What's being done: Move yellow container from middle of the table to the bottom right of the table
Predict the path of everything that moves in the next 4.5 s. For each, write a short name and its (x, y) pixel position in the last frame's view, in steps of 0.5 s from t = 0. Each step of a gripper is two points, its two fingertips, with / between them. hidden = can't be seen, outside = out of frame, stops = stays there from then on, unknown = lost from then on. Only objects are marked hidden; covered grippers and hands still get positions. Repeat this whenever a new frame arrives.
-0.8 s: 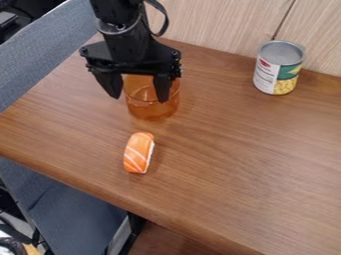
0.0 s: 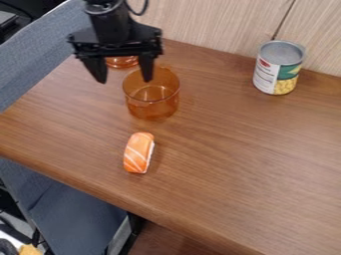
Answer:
translucent amber pot: (152, 93) (152, 93) (152, 93) (151, 93) (155, 97) (166, 97) (205, 97) (233, 145) (243, 163) (253, 182)
black robot gripper: (102, 82)/(148, 81) (105, 90)/(146, 87) (104, 98)/(142, 95) (114, 109)/(136, 106) (122, 108)/(131, 106) (131, 106)/(140, 104) (165, 109)/(174, 107) (187, 149)/(199, 148) (193, 165)/(210, 167) (199, 180)/(221, 186)

